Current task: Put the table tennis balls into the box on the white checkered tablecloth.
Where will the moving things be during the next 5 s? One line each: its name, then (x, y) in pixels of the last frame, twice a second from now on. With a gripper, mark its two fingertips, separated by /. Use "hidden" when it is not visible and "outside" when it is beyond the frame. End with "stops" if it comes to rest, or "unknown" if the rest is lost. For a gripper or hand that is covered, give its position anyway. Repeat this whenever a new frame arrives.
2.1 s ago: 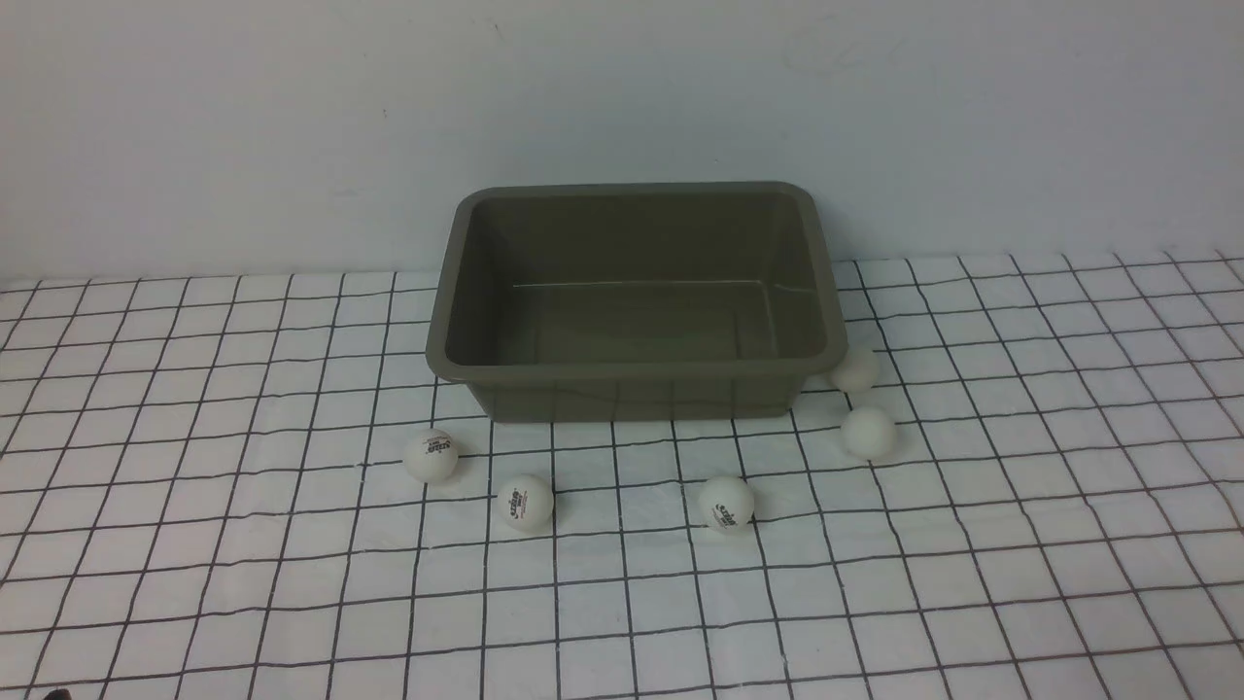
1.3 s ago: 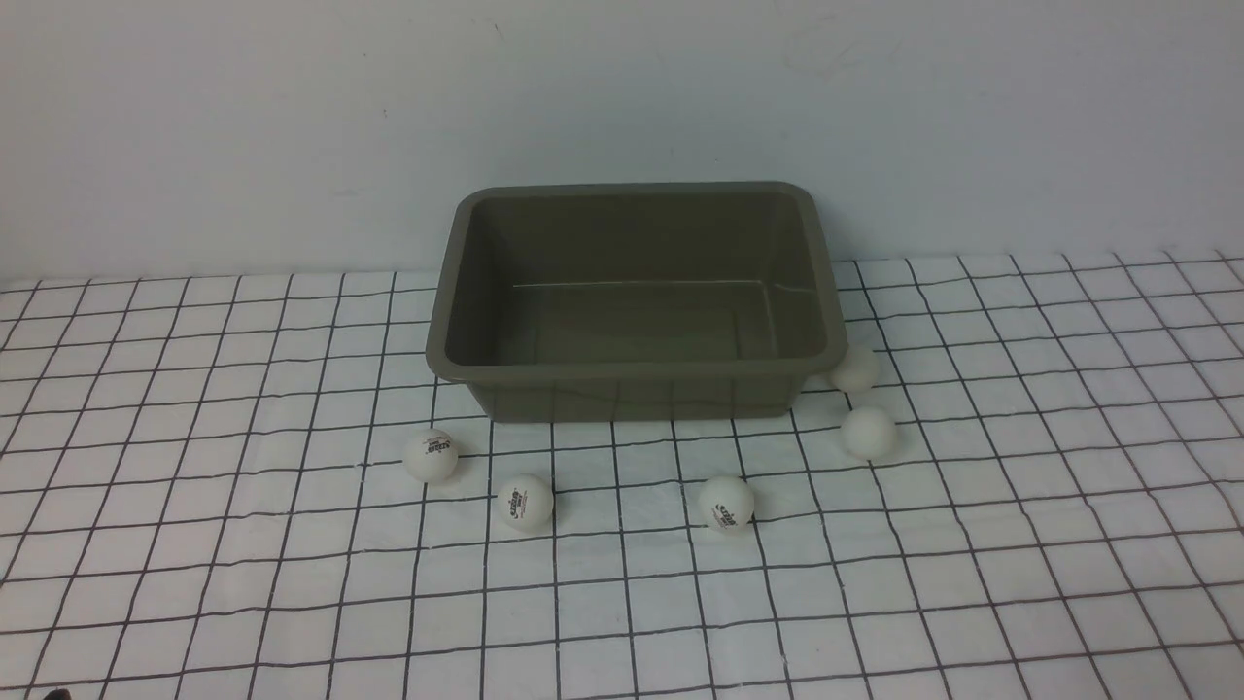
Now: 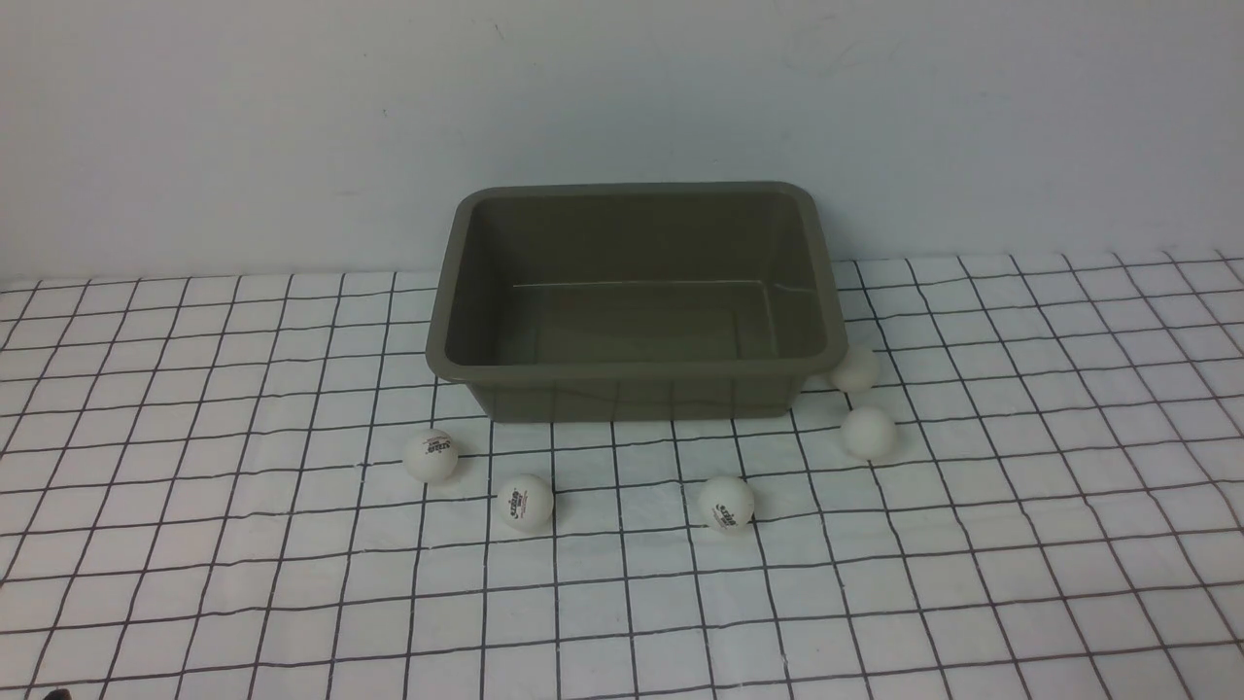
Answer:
robot's left gripper: outside outside outside outside outside outside/(67, 653) outside/(33, 605) (30, 582)/(115, 586) (244, 541)/(309, 576) (211, 515)/(280, 554) (200, 512)/(279, 558)
robot's right gripper: outside outside outside outside outside outside outside outside outside (1154, 606)/(1219, 560) (1056, 400)/(1124, 356)

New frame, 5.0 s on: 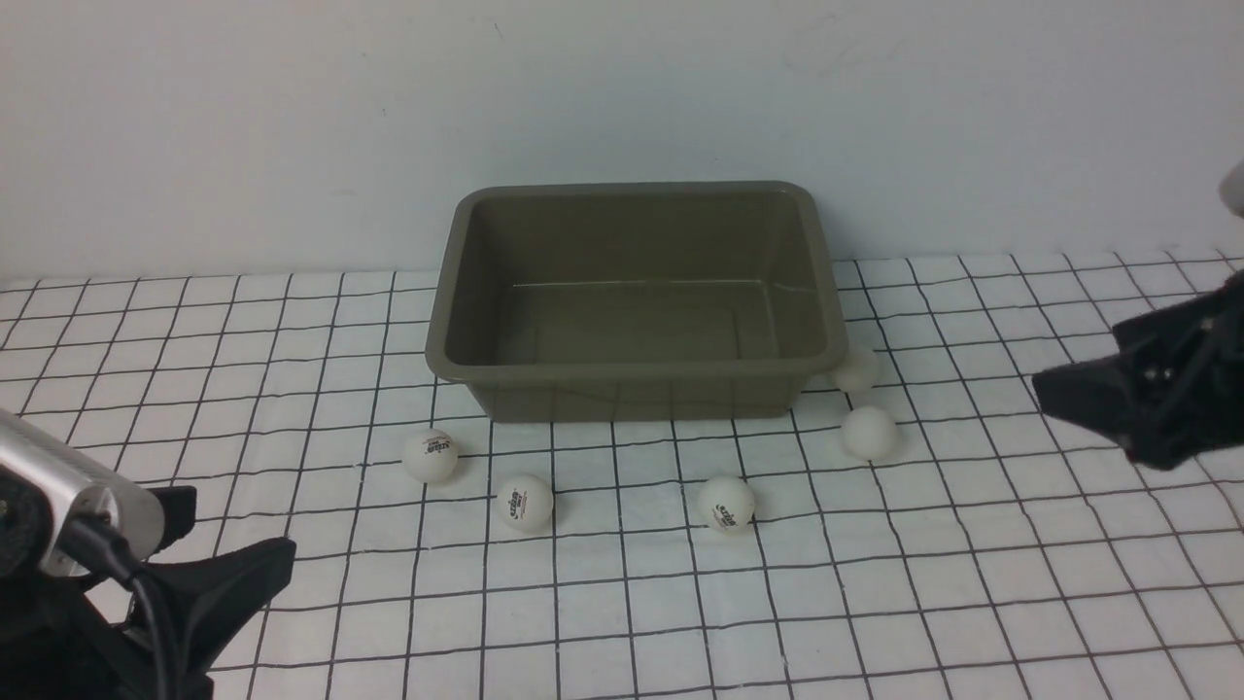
white table tennis ball: (869, 432) (869, 432) (869, 432) (869, 432) (869, 431) (872, 430) (871, 346) (737, 295) (678, 301) (656, 314) (636, 301)
robot's left gripper: (200, 512)/(279, 557) (200, 512)/(279, 558) (200, 512)/(278, 558) (200, 513)/(278, 559) (200, 513)/(278, 559) (200, 513)/(278, 559) (200, 513)/(279, 559) (200, 513)/(279, 559) (201, 514)/(279, 559) (210, 530)/(286, 577) (212, 534)/(288, 582)
robot's right gripper: (1067, 422)/(1136, 375) (960, 370)/(1013, 344) (906, 395)/(953, 377) (859, 425)/(902, 399) (843, 450)/(886, 427) (850, 437)/(881, 421) (833, 311)/(866, 297) (703, 271)/(731, 255) (681, 273)/(721, 246) (900, 243)/(936, 219) (878, 307)/(897, 266)

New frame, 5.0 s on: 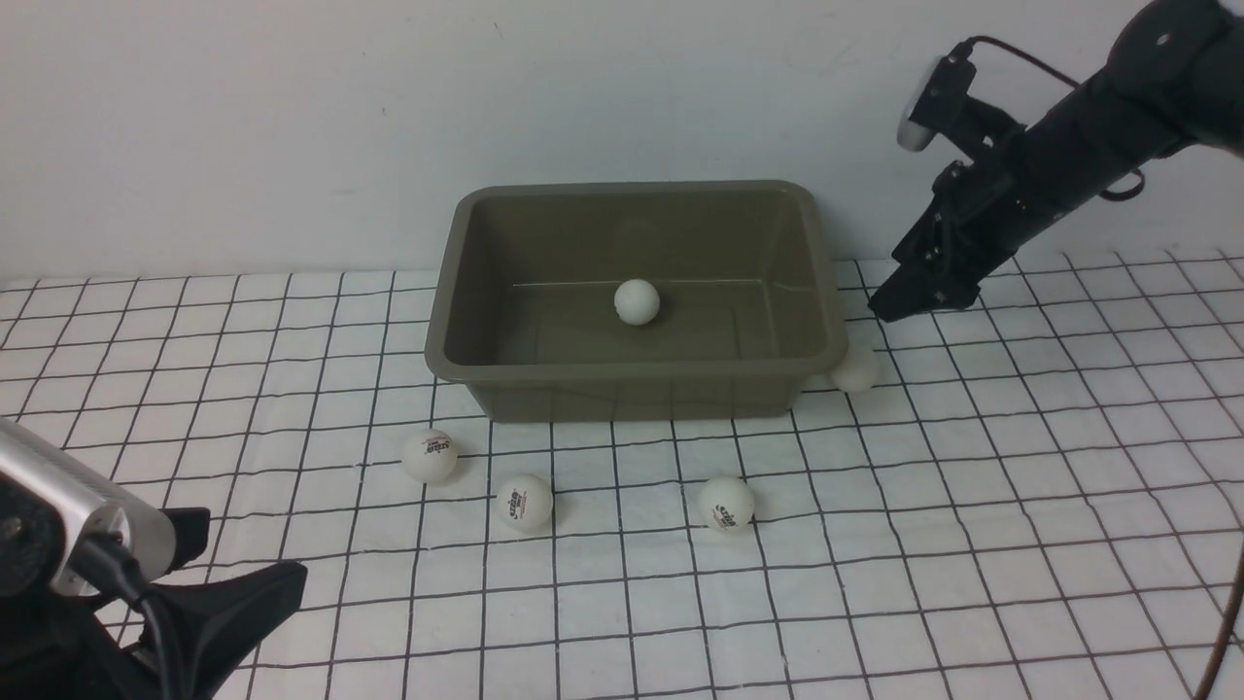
white table tennis ball: (636, 301) (632, 303) (636, 317) (647, 321) stops
white table tennis ball: (853, 367) (853, 367) (855, 362) (807, 207) (741, 198) (750, 311) (752, 321) (748, 326) (747, 326) (745, 325) hidden
robot's right gripper: (878, 307)/(897, 266) (844, 358)/(861, 319) (847, 370)/(860, 347) (851, 183)/(872, 161) (730, 204)/(753, 183) (800, 180)/(837, 148) outside outside (862, 61)/(917, 40) (906, 362)/(955, 338) (812, 466)/(849, 435)

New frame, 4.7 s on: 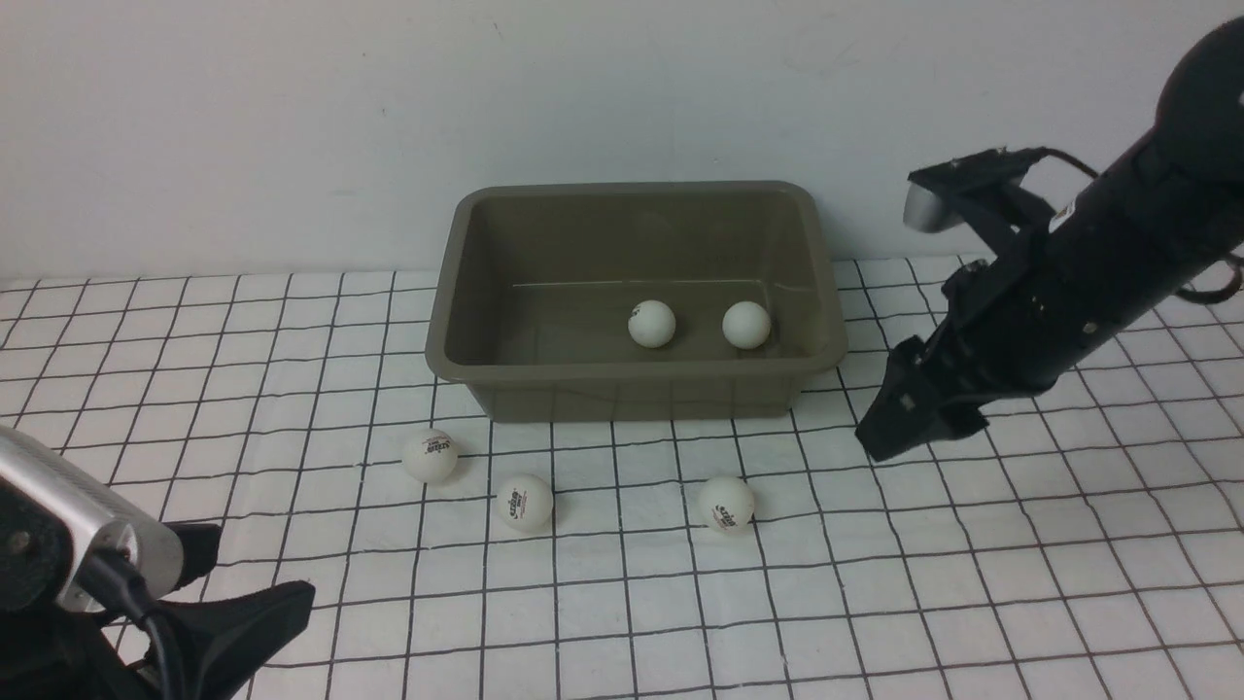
white table tennis ball: (744, 325) hidden hidden hidden hidden (744, 325) (756, 354) (765, 376) hidden hidden hidden
white table tennis ball: (725, 504) hidden hidden hidden (713, 350) (684, 311) (709, 281) (725, 277) (694, 279) (659, 284) (677, 284)
robot's left gripper: (222, 551)/(296, 601) (226, 560)/(299, 611) (235, 580)/(306, 633) (235, 580)/(306, 633) (235, 580)/(306, 633) (235, 580)/(306, 633) (235, 580)/(306, 633) (233, 574)/(304, 627) (233, 574)/(304, 627) (228, 563)/(300, 615) (224, 554)/(298, 604)
robot's right gripper: (871, 443)/(913, 418) (763, 506)/(794, 463) (717, 518)/(747, 472) (715, 527)/(742, 484) (725, 464)/(746, 429) (663, 321)/(688, 288) (728, 267)/(774, 231) (781, 39)/outside outside outside outside

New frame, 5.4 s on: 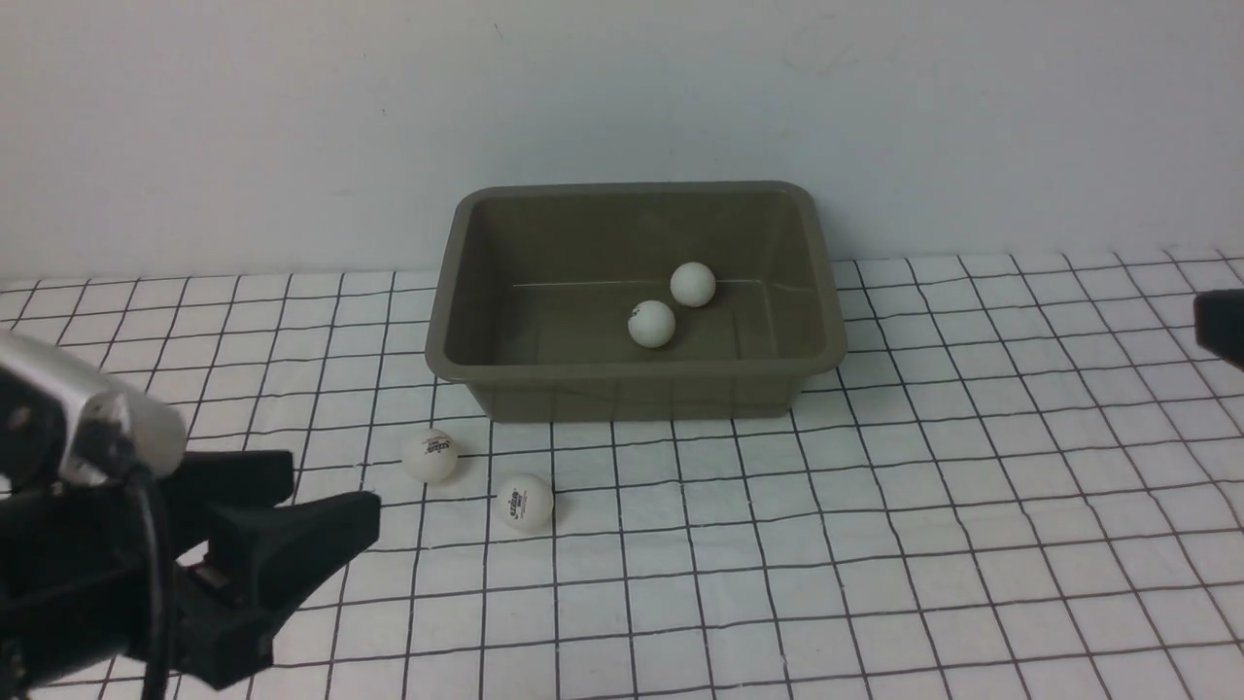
white table tennis ball: (523, 504) (523, 504) (523, 504) hidden hidden hidden (602, 320) (615, 307) (630, 298) (646, 300) (647, 301)
robot's left gripper: (297, 477)/(364, 515) (416, 456)/(464, 478) (475, 463)/(524, 488) (508, 484)/(552, 507) (557, 393)/(596, 419) (586, 231)/(628, 262) (368, 129)/(431, 154) (497, 340)/(538, 375) (378, 420)/(423, 440) (369, 398)/(425, 422) (410, 456)/(463, 473)

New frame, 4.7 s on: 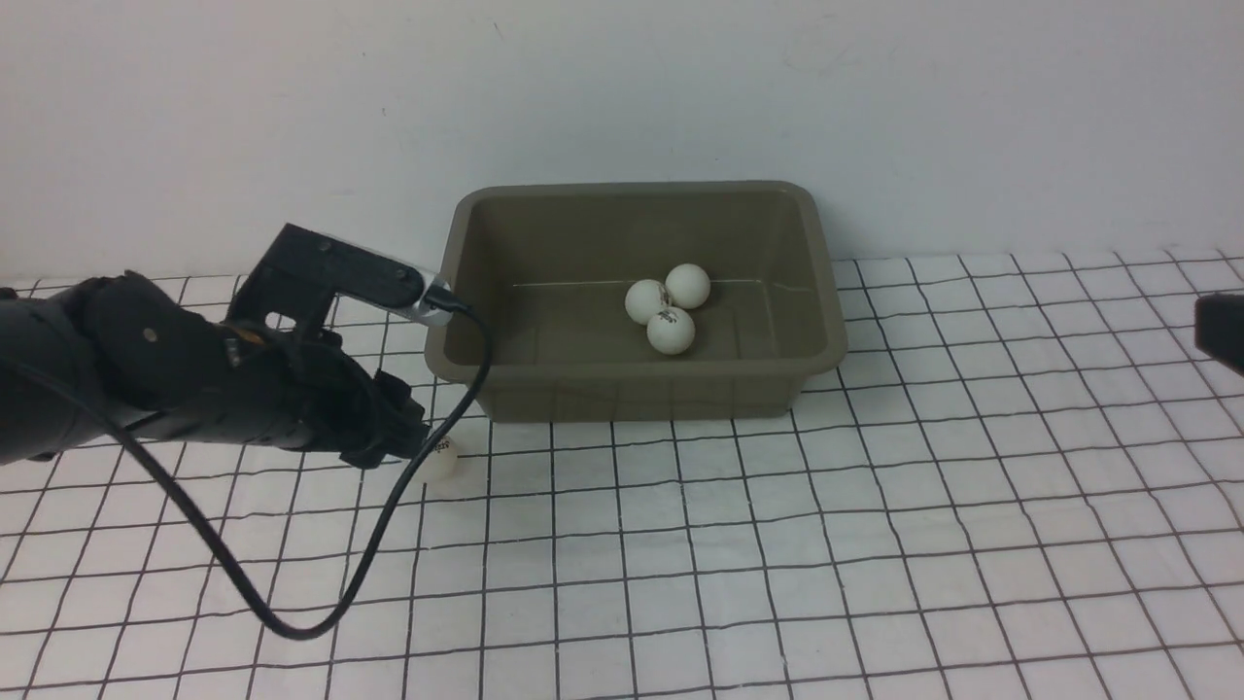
white table tennis ball: (430, 455) hidden hidden hidden (533, 289) (531, 305) hidden hidden (520, 348) (516, 359) (511, 369)
robot's left gripper: (396, 426)/(451, 446) (417, 458)/(456, 472) (503, 449)/(538, 468) (506, 240)/(546, 262) (489, 212)/(540, 237) (484, 238)/(536, 260) (626, 372)/(660, 393) (449, 451)/(491, 475) (328, 316)/(382, 345) (286, 242)/(347, 273) (286, 237)/(348, 268)
robot's right gripper: (1209, 317)/outside (1209, 317)/outside (1208, 316)/outside (1204, 322)/outside (1207, 314)/outside (1242, 270)/outside outside outside outside outside outside

